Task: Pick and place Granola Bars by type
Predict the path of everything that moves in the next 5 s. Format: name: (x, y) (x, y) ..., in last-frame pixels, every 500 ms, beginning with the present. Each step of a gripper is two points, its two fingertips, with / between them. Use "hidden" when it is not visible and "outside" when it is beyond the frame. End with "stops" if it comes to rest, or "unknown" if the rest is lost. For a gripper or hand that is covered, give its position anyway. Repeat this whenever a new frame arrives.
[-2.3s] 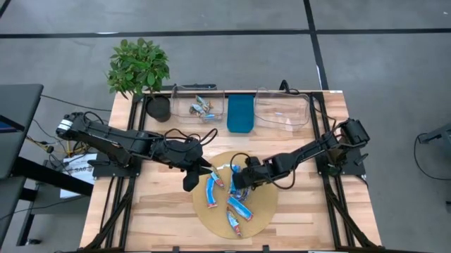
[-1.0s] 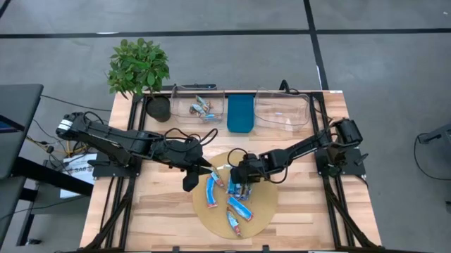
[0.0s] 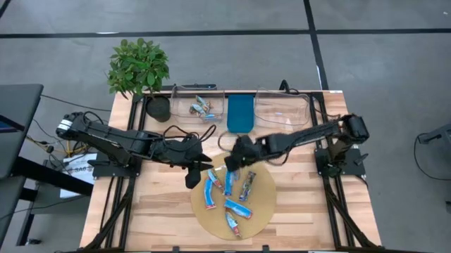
blue granola bar: (236, 170) (239, 139) (242, 108) (241, 112) (240, 119) (240, 119) (240, 119) (240, 119) (240, 119) hidden hidden
dark blue and brown granola bar: (247, 186) (247, 186) (247, 186) (247, 186) (247, 186) (247, 186) (247, 186) (245, 186) (237, 183) (231, 149) (233, 122)
robot's left gripper: (213, 161)/(213, 166) (214, 139)/(216, 144) (213, 130)/(216, 134) (214, 135)/(216, 139) (214, 147)/(216, 151) stops
robot's right gripper: (234, 161)/(235, 160) (243, 115)/(245, 114) (247, 103)/(250, 102) (239, 115)/(245, 112) (256, 170)/(255, 161) (258, 180)/(253, 172) (257, 183)/(251, 176) (252, 186)/(246, 180) (250, 183)/(249, 181) (239, 165)/(239, 163) (240, 103)/(242, 102)

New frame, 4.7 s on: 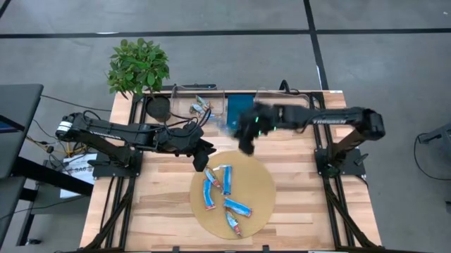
dark blue and brown granola bar: (229, 129) (235, 117) (240, 108) (240, 111) (240, 117) stops
robot's left gripper: (214, 146)/(216, 150) (214, 142)/(217, 146) (211, 137)/(214, 140) (210, 136)/(213, 139) (213, 152)/(215, 156) (200, 170)/(200, 175) (196, 172)/(196, 177) (195, 174)/(196, 179) (194, 172)/(194, 177) (184, 173)/(183, 178) (185, 167)/(184, 172)
robot's right gripper: (233, 137)/(233, 136) (241, 102)/(243, 102) (241, 117)/(243, 116) (239, 115)/(244, 113) (231, 129)/(232, 120) (238, 165)/(235, 156) (235, 178)/(231, 171) (229, 174)/(224, 168) (224, 171)/(228, 165) (224, 170)/(232, 166) (224, 180)/(232, 177)

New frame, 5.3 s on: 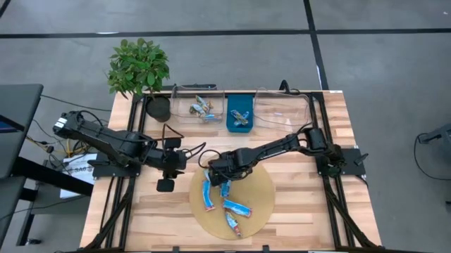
blue granola bar: (225, 183) (226, 167) (231, 131) (234, 123) (237, 115) (239, 110) hidden (239, 111) stops
robot's left gripper: (185, 167)/(184, 173) (191, 166)/(191, 172) (197, 140)/(199, 146) (198, 123)/(201, 127) (198, 122)/(202, 126) (199, 124)/(202, 128) (195, 142)/(197, 146) (203, 166)/(204, 171) (204, 181)/(204, 186) (205, 170)/(202, 175) (212, 171)/(208, 177)
robot's right gripper: (225, 179)/(229, 178) (220, 168)/(223, 166) (229, 123)/(232, 121) (239, 100)/(242, 98) (238, 102)/(241, 99) (233, 108)/(239, 101) (232, 138)/(234, 128) (258, 175)/(259, 165) (263, 194)/(264, 184) stops

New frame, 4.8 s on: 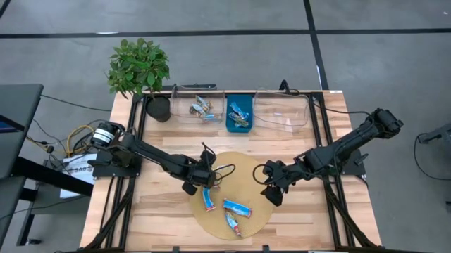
red and blue granola bar: (211, 177) (214, 176) (219, 174) (228, 170) (236, 165) (243, 159) hidden hidden hidden hidden (286, 125)
robot's left gripper: (209, 170)/(205, 175) (211, 174)/(206, 179) (214, 172)/(212, 175) (228, 165)/(228, 165) (242, 157)/(242, 157) (243, 159)/(243, 159) (243, 157)/(243, 157) (237, 149)/(241, 156) (237, 156)/(242, 163) (237, 157)/(242, 164) (226, 167)/(231, 174)
robot's right gripper: (261, 194)/(264, 185) (260, 193)/(263, 184) (259, 192)/(261, 183) (252, 180)/(258, 174) (246, 157)/(253, 154) (242, 150)/(247, 148) (244, 150)/(245, 149) (252, 154)/(252, 153) (267, 116)/(268, 115) (281, 98)/(284, 97) (271, 106)/(279, 101)

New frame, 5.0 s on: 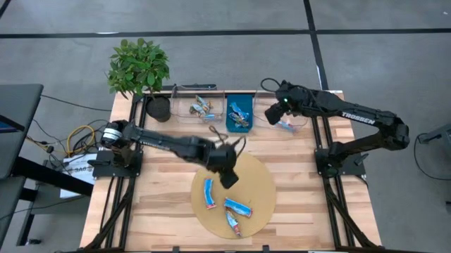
red and blue granola bar: (209, 193) (209, 193) (209, 194) (209, 195) (209, 196) hidden hidden hidden (245, 141) (252, 144) (264, 139)
robot's left gripper: (226, 167)/(231, 174) (202, 188)/(210, 192) (203, 187)/(211, 189) (207, 194)/(215, 197) (211, 192)/(212, 192) (222, 161)/(223, 161) (240, 140)/(241, 141) (246, 137)/(247, 138) (247, 136)/(248, 136) (245, 135)/(246, 136) (234, 137)/(239, 140)
robot's right gripper: (271, 106)/(279, 101) (270, 112)/(277, 106) (268, 115)/(275, 109) (268, 115)/(274, 108) (266, 118)/(271, 112) (255, 127)/(259, 123) (245, 131)/(246, 127) (243, 128)/(243, 126) (242, 131)/(242, 129) (240, 132)/(240, 131) (258, 129)/(258, 128)

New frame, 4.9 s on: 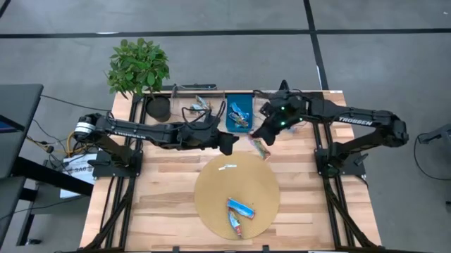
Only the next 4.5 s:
red and blue granola bar: (259, 146) (285, 110) (292, 103) (274, 113) (268, 115) stops
red and blue granola bar: (241, 209) (241, 209) (241, 209) (241, 209) (241, 209) (241, 209) (242, 207) (241, 206) (235, 167) (234, 131)
robot's left gripper: (234, 135)/(239, 138) (235, 142)/(240, 145) (234, 147)/(239, 151) (231, 171)/(234, 178) (230, 188)/(230, 198) (234, 198)/(232, 208) (231, 200)/(229, 208) (231, 203)/(230, 205) (226, 175)/(227, 177) (221, 142)/(223, 143)
robot's right gripper: (252, 135)/(252, 135) (277, 100)/(277, 99) (277, 98)/(282, 95) (261, 128)/(265, 121) (268, 168)/(268, 159) (271, 179)/(271, 169) (268, 179)/(268, 170) (268, 178)/(268, 170) (267, 161)/(269, 155) (253, 133)/(255, 132)

